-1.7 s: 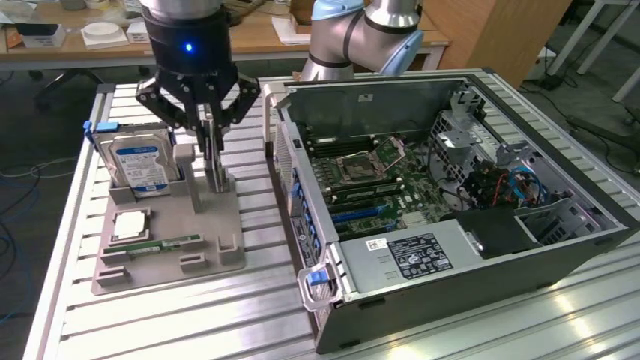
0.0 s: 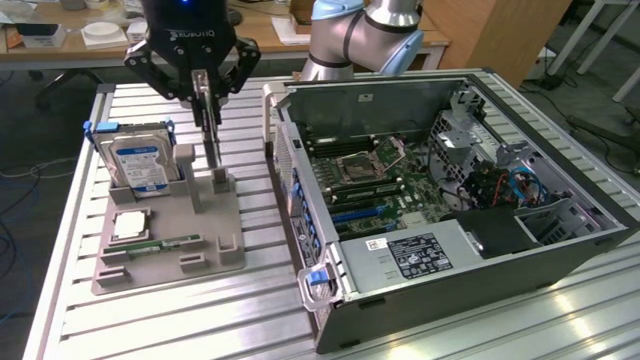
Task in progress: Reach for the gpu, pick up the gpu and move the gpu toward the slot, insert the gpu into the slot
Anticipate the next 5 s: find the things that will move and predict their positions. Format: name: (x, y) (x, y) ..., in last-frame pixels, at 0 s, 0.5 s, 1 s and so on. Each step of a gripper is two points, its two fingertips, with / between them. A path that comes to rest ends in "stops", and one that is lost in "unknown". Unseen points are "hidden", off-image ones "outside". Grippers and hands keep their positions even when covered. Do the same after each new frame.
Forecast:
graphics card: (210, 124) (223, 123) (231, 121) (234, 119) (240, 117) (253, 116) (267, 115) (281, 116) (295, 116) (309, 117) (321, 117)
gripper: (215, 124)/(201, 125) (228, 122)/(214, 124) (236, 121)/(222, 122) (237, 118)/(223, 120) (243, 117)/(229, 119) (255, 116)/(242, 118) (268, 115)/(255, 117) (285, 115)/(273, 116) (302, 113)/(290, 115) (314, 116)/(302, 117) (318, 117)/(306, 118)

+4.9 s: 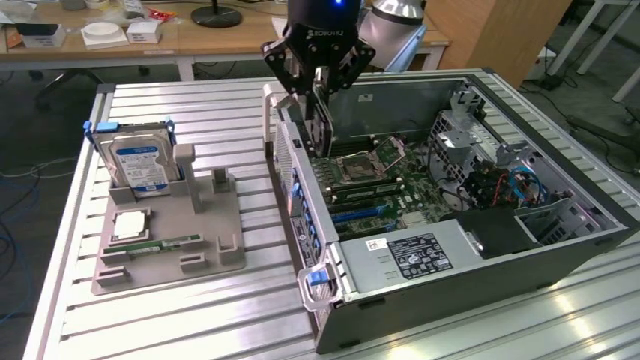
graphics card: (320, 117) (327, 117) (333, 117) (342, 117) (351, 117) (361, 117) (370, 117) (379, 117) (386, 118) (390, 118) (392, 118)
gripper: (318, 117)/(306, 118) (320, 118)/(308, 119) (329, 118)/(318, 119) (340, 117)/(328, 118) (354, 117)/(342, 117) (366, 116)/(355, 117) (373, 116)/(363, 117) (378, 116)/(368, 117) (386, 116)/(376, 117) (397, 116)/(387, 117) (399, 116)/(389, 117)

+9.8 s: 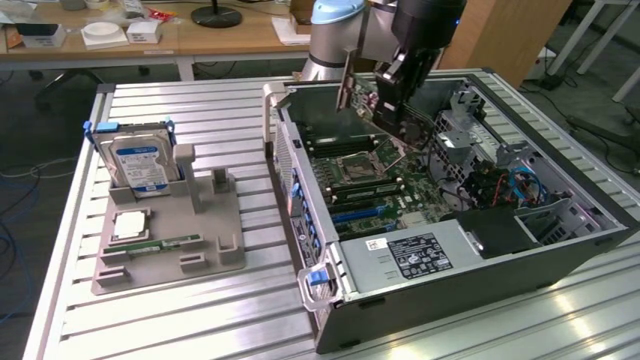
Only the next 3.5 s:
graphics card: (391, 112) (389, 113) (388, 113) (386, 114) (385, 116) (383, 119) (381, 122) (380, 124)
gripper: (394, 117)/(389, 121) (394, 116)/(389, 122) (393, 117)/(389, 122) (392, 117)/(389, 123) (391, 117)/(389, 124) (390, 119)/(389, 126) (388, 123)/(388, 130) (387, 127)/(387, 134)

